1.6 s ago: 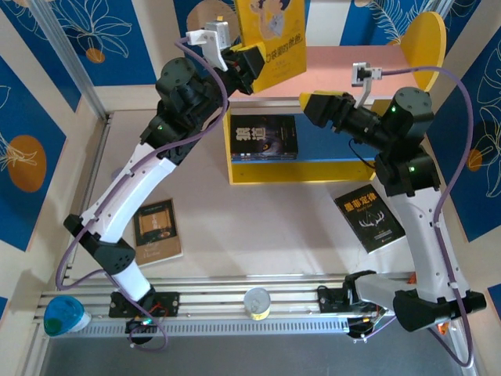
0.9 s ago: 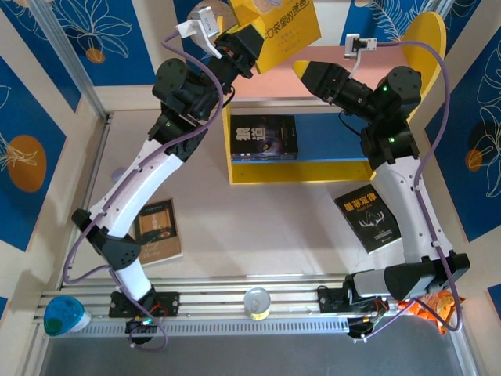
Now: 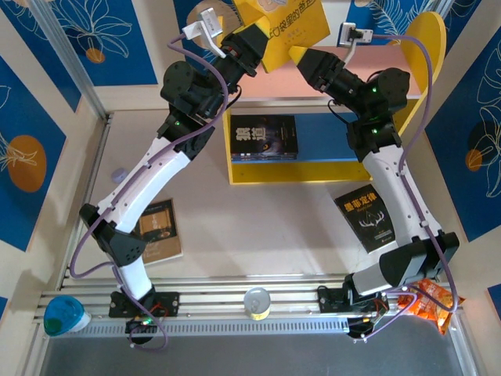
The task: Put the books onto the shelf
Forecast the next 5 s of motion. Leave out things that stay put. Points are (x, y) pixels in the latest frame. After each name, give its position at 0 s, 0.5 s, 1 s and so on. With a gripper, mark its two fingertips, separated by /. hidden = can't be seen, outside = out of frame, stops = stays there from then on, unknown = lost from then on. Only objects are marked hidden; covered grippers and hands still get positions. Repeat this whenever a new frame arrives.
yellow cartoon book: (276, 12) (276, 11) (267, 20) (261, 43) (259, 74) (250, 110) (249, 119) (247, 128) (246, 136) (246, 141) (244, 145)
robot's left gripper: (264, 19)/(266, 19) (263, 18)/(265, 18) (261, 39)/(272, 38) (228, 79)/(244, 81) (206, 123)/(222, 130) (210, 141)/(224, 149) (205, 146)/(218, 153) (202, 148)/(214, 154) (199, 149)/(212, 156) (195, 145)/(210, 152) (198, 143)/(212, 150)
robot's right gripper: (291, 49)/(291, 50) (291, 46)/(290, 46) (287, 56)/(287, 56) (294, 79)/(294, 78) (291, 111)/(291, 109) (281, 137)/(281, 136) (275, 151)/(275, 149) (277, 158)/(277, 156) (278, 163)/(278, 161) stops

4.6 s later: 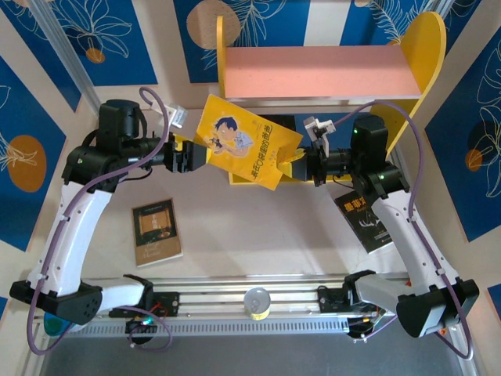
yellow cartoon book: (246, 142) (243, 146) (242, 146) (242, 145) (243, 131) (245, 112) (248, 99) (263, 84) (283, 68) (278, 69) (270, 70)
robot's left gripper: (194, 144)/(210, 151) (201, 142)/(213, 150) (208, 143)/(213, 146) (212, 146)/(213, 147) (212, 135)/(213, 136) (213, 116)/(214, 116) (219, 108)/(220, 108) (219, 107)/(222, 108) (192, 113)/(200, 113) (187, 117)/(196, 117) (186, 117)/(195, 117)
robot's right gripper: (279, 165)/(279, 163) (276, 167)/(276, 165) (275, 166)/(275, 165) (275, 162)/(276, 158) (278, 143)/(284, 139) (279, 133)/(285, 132) (283, 120)/(284, 120) (297, 109)/(297, 109) (322, 90)/(322, 90) (310, 90)/(310, 91) (300, 89)/(301, 90)

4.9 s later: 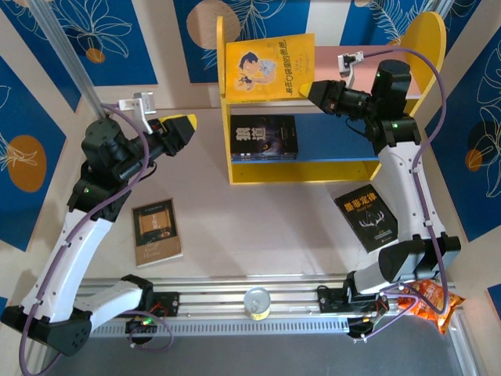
yellow cartoon book: (270, 69) (270, 73) (270, 76) (270, 79) (270, 80) (270, 80) (268, 79) (268, 77) stops
robot's left gripper: (186, 117)/(195, 117) (186, 120)/(196, 120) (186, 119)/(196, 119) (194, 117)/(204, 116) (226, 116)/(239, 117) (234, 108)/(247, 109) (234, 103)/(248, 105) (234, 103)/(248, 105) (235, 103)/(249, 104) (234, 101)/(249, 102) (232, 97)/(247, 98)
robot's right gripper: (301, 90)/(302, 90) (297, 87)/(302, 89) (298, 84)/(309, 86) (304, 84)/(320, 86) (304, 86)/(320, 87) (301, 85)/(316, 87) (299, 84)/(313, 86) (298, 83)/(312, 85) (296, 80)/(311, 82) (295, 78)/(310, 79) (299, 76)/(314, 78)

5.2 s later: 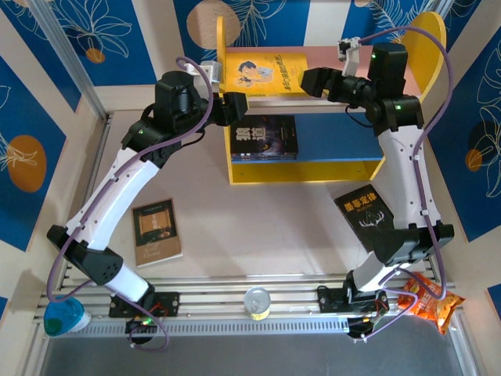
robot's left gripper: (231, 98)/(247, 99) (231, 98)/(247, 98) (231, 97)/(247, 98) (231, 96)/(247, 97) (232, 97)/(247, 97) (232, 97)/(247, 97) (231, 97)/(247, 97) (231, 96)/(247, 97) (229, 96)/(246, 97) (222, 95)/(240, 95) (208, 97)/(227, 97)
robot's right gripper: (300, 78)/(315, 80) (300, 86)/(314, 87) (298, 91)/(312, 92) (297, 91)/(311, 92) (297, 91)/(312, 92) (297, 91)/(311, 92) (296, 91)/(311, 92) (296, 90)/(311, 92) (299, 90)/(315, 92) (302, 90)/(318, 91) (302, 95)/(318, 97)

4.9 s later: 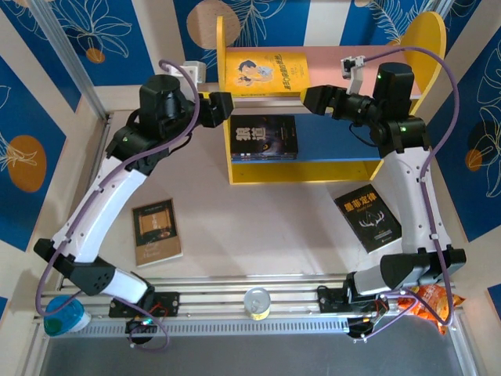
brown book: (157, 233) (157, 233) (157, 233) (157, 233) (157, 233) (161, 231) (219, 213) (235, 215) (240, 215) stops
robot's left gripper: (211, 95)/(229, 96) (181, 140)/(200, 140) (166, 196)/(184, 193) (163, 212)/(181, 208) (170, 220)/(188, 217) (177, 222)/(193, 219) (240, 210)/(253, 206) (257, 212)/(270, 209) (237, 208)/(254, 208) (219, 211)/(236, 211) (214, 217)/(230, 217)
robot's right gripper: (302, 94)/(318, 95) (301, 128)/(317, 129) (280, 183)/(298, 184) (275, 194)/(292, 195) (273, 196)/(290, 197) (271, 192)/(288, 194) (268, 193)/(284, 194) (270, 195)/(286, 196) (269, 197)/(286, 199) (264, 204)/(280, 205) (256, 209)/(271, 210)

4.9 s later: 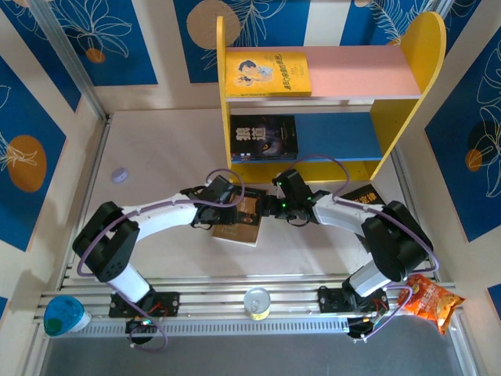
robot's left gripper: (214, 216)/(231, 216) (216, 219)/(232, 219) (218, 222)/(234, 220) (221, 223)/(237, 221) (221, 217)/(238, 216) (222, 214)/(239, 213) (222, 214)/(238, 212) (219, 215)/(236, 214) (218, 215)/(234, 214) (217, 212)/(233, 210) (229, 212)/(243, 209)
robot's right gripper: (258, 209)/(273, 210) (252, 209)/(267, 210) (249, 208)/(264, 209) (251, 204)/(265, 205) (252, 205)/(266, 206) (252, 207)/(266, 207) (251, 212)/(265, 211) (252, 213)/(265, 212) (253, 211)/(259, 210) (250, 209)/(255, 209) (245, 210)/(249, 209)

